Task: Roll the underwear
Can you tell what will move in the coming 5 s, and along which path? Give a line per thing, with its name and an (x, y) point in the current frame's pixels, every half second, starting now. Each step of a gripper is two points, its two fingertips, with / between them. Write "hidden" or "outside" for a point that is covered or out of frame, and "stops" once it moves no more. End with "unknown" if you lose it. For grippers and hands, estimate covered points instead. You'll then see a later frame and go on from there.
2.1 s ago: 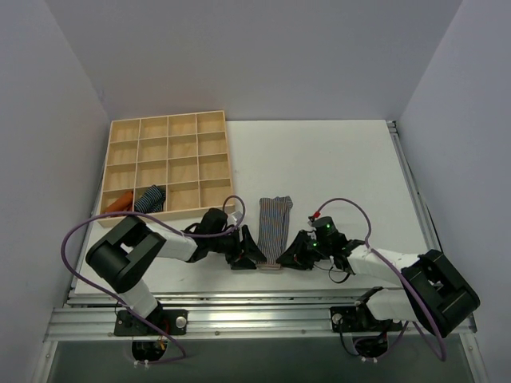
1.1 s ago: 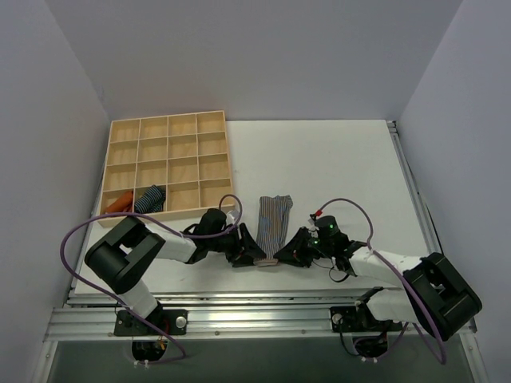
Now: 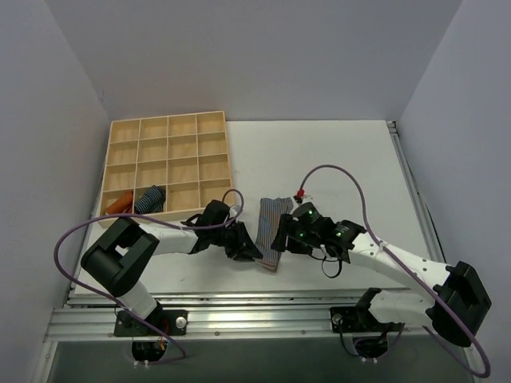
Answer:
grey striped underwear: (271, 233) (268, 234) (267, 235) (267, 237) (266, 239) (266, 238) (266, 237) (265, 237) stops
wooden compartment tray: (167, 165) (167, 164) (167, 164) (167, 164) (167, 164) (157, 160) stops
orange rolled cloth: (119, 203) (119, 203) (119, 203) (119, 203) (119, 202) (107, 193) stops
dark striped rolled cloth: (150, 199) (150, 199) (150, 199) (150, 199) (150, 198) (137, 191) stops
left gripper: (263, 257)/(255, 261) (249, 260)/(244, 264) (249, 257)/(244, 260) (247, 257)/(242, 260) (245, 257)/(240, 261) (236, 245)/(227, 255) (238, 245)/(228, 256) (244, 237)/(234, 242) (249, 241)/(240, 244) (250, 244)/(242, 246) (250, 248)/(244, 250)
right gripper: (271, 247)/(280, 251) (256, 262)/(264, 269) (248, 262)/(257, 269) (246, 264)/(255, 270) (244, 264)/(252, 271) (248, 265)/(255, 274) (248, 258)/(256, 265) stops

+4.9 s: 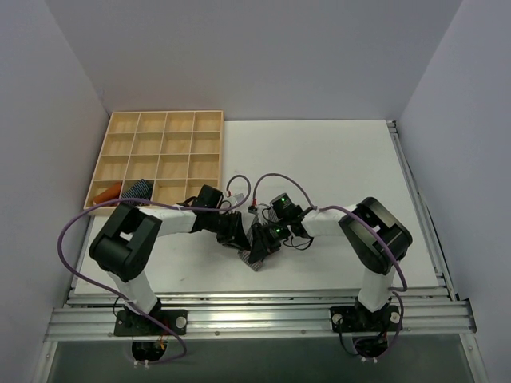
left gripper: (250, 248)/(244, 250) (250, 248)/(245, 250) (250, 248)/(244, 250) (247, 248)/(236, 251) (246, 245)/(233, 248) (252, 233)/(244, 233) (263, 230)/(257, 231) (265, 230)/(259, 232) (265, 228)/(259, 231) (263, 209)/(255, 212) (243, 210)/(231, 213)

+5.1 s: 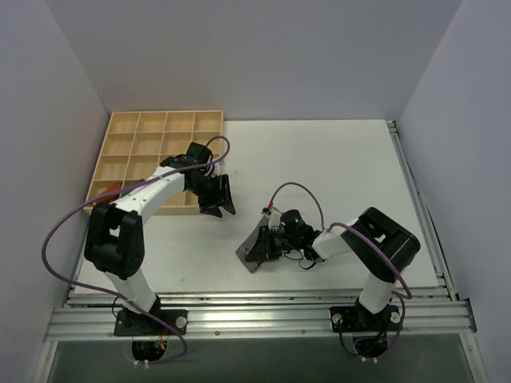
grey striped underwear: (258, 243) (257, 244) (257, 244) (259, 243) (264, 239) (273, 234) (276, 233) (276, 232) (276, 232) (273, 232) (272, 231)
left gripper: (235, 214)/(222, 217) (244, 238)/(233, 240) (246, 252)/(238, 254) (246, 254)/(241, 254) (249, 253)/(245, 254) (253, 250)/(248, 253) (256, 248)/(251, 250) (258, 244)/(253, 247) (256, 236)/(251, 240) (244, 228)/(236, 231) (241, 224)/(232, 225)
right gripper: (245, 259)/(252, 262) (245, 259)/(252, 262) (245, 259)/(252, 263) (246, 259)/(253, 263) (252, 257)/(260, 261) (252, 262)/(258, 269) (250, 263)/(257, 271) (252, 258)/(260, 266) (252, 253)/(260, 261) (252, 249)/(260, 255) (253, 246)/(260, 249)

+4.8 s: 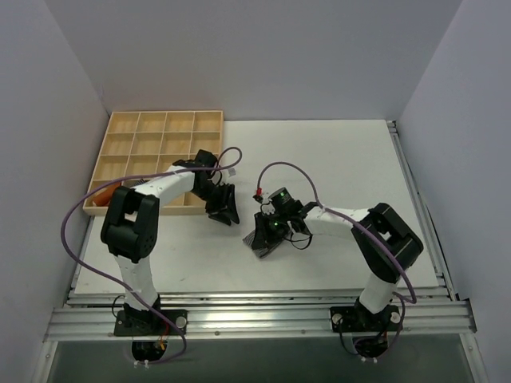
grey striped underwear: (272, 231) (271, 231) (271, 231) (269, 235) (270, 241) (270, 241) (270, 241) (270, 241) (270, 241) (272, 240) (273, 238)
left gripper: (239, 223)/(230, 225) (245, 226)/(237, 225) (241, 205)/(229, 208) (249, 235)/(241, 234) (256, 247)/(250, 245) (263, 253)/(256, 253) stops
right gripper: (253, 247)/(260, 250) (253, 246)/(259, 248) (253, 246)/(259, 249) (254, 250)/(260, 252) (258, 257)/(264, 260) (259, 257)/(264, 260) (259, 257)/(264, 260) (259, 257)/(264, 260) (259, 257)/(264, 260) (264, 253)/(270, 256) (282, 248)/(291, 253)

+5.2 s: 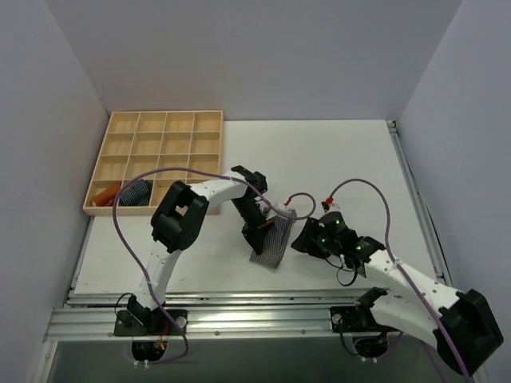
right gripper: (291, 245)/(302, 251) (281, 251)/(287, 261) (273, 257)/(280, 267) (263, 260)/(272, 267) (259, 260)/(268, 267) (257, 260)/(266, 268) (255, 263)/(264, 271) (253, 262)/(262, 270) (252, 255)/(261, 264) (252, 247)/(261, 256) (252, 247)/(264, 256)

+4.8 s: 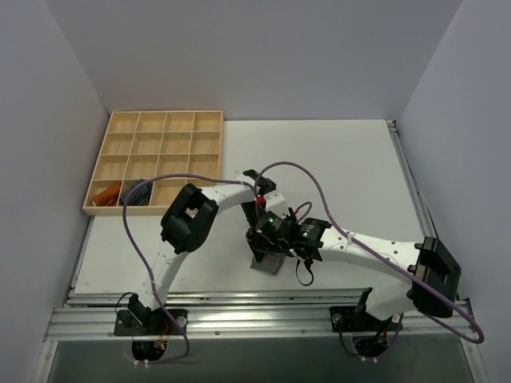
grey striped underwear: (274, 245) (274, 245) (273, 245) (272, 245) (271, 242) (266, 235) (257, 232) stops
left gripper: (263, 259)/(258, 262) (263, 259)/(258, 261) (263, 258)/(259, 260) (263, 257)/(259, 259) (261, 250)/(256, 252) (255, 232)/(248, 234) (238, 217)/(231, 218) (224, 205)/(217, 206) (196, 174)/(189, 173) (223, 168)/(211, 173) (236, 214)/(226, 214)
right gripper: (252, 242)/(260, 251) (250, 257)/(273, 266) (246, 270)/(280, 278) (242, 276)/(276, 283) (242, 269)/(274, 275) (238, 255)/(265, 263) (233, 246)/(256, 258) (234, 245)/(250, 256) (240, 249)/(249, 254) (243, 250)/(249, 250) (246, 249)/(252, 250)

